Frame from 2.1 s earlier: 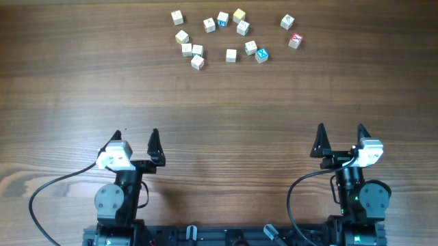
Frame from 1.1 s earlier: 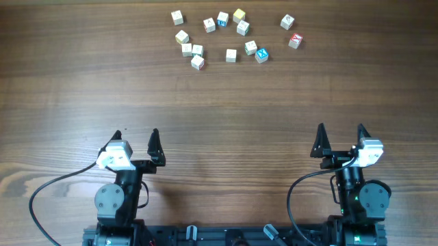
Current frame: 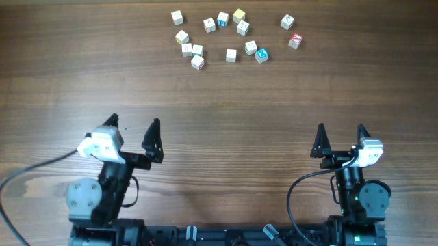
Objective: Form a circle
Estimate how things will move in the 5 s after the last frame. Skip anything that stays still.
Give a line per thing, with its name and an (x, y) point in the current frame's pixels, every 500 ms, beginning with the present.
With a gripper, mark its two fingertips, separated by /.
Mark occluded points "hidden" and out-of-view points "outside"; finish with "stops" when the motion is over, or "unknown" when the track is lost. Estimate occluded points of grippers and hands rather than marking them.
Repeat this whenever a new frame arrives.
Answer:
robot's left gripper: (116, 114)/(156, 118) (120, 73)/(161, 73) (156, 50)/(190, 48) (163, 39)/(193, 34) (169, 49)/(194, 43) (172, 50)/(188, 45) (173, 47)/(179, 45) (179, 49)/(189, 48) (224, 106)/(232, 106) (244, 117)/(251, 117) (225, 102)/(232, 101)

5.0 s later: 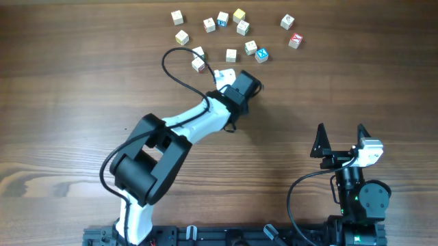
robot's left gripper: (226, 103)/(233, 101) (215, 98)/(222, 95) (211, 99)/(221, 91) (212, 99)/(219, 91) (205, 104)/(223, 84) (213, 71)/(217, 69) (229, 84)/(229, 84) (225, 89)/(225, 89) (221, 89)/(221, 89) (224, 81)/(225, 81) (223, 88)/(223, 88)

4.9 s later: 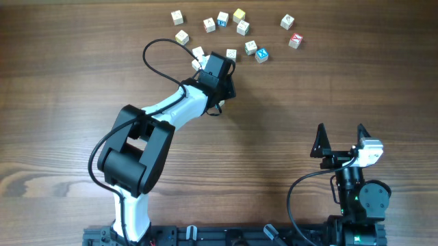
robot's left gripper: (224, 88)/(224, 88) (217, 80)/(218, 80) (145, 45)/(184, 35) (96, 103)/(139, 90) (82, 151)/(128, 137) stops
robot's right gripper: (321, 124)/(358, 124) (321, 124)/(358, 124) (321, 124)/(358, 124) (321, 124)/(358, 124) (299, 134)/(311, 131) (296, 114)/(319, 114) (253, 78)/(283, 71) (236, 39)/(265, 29) (238, 43)/(263, 35) (247, 45)/(255, 42) (258, 22)/(267, 19)

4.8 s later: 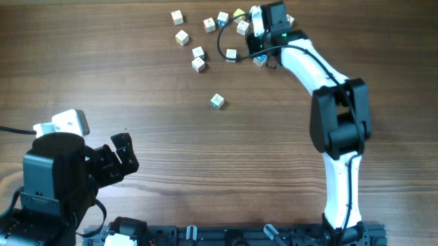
white block with green letter: hidden (283, 60) (264, 102) (245, 112) (242, 112) (242, 111) (242, 111) hidden hidden hidden (238, 104)
robot's right gripper: (250, 42)/(257, 39) (279, 38)/(289, 37) (262, 102)/(269, 102) (237, 108)/(243, 105) (237, 107)/(244, 105) (237, 105)/(244, 102) (238, 105)/(245, 102) (237, 102)/(244, 98) stops

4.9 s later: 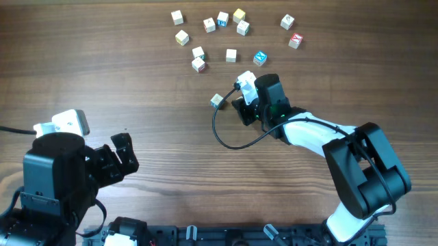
robot's right gripper: (235, 103)/(241, 98) (233, 100)/(240, 95) (231, 99)/(240, 93) (239, 91)/(240, 90) (264, 119)/(265, 120) (261, 116)/(261, 116) (257, 113)/(257, 113) (241, 113)/(241, 113) (237, 110)/(238, 110) (241, 113)/(241, 113) (244, 105)/(244, 105)

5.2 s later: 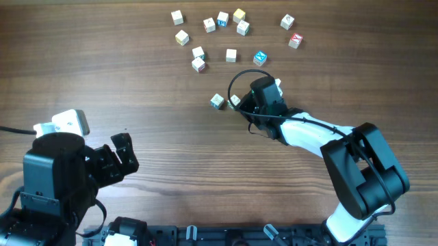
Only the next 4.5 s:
robot's right gripper: (242, 104)/(242, 105) (240, 105)/(240, 105) (239, 106)/(239, 106) (238, 105)/(238, 105) (238, 105)/(238, 105) (244, 113)/(245, 114) (235, 63)/(256, 67) (215, 47)/(243, 50) (225, 55)/(238, 56) (236, 47)/(244, 47)

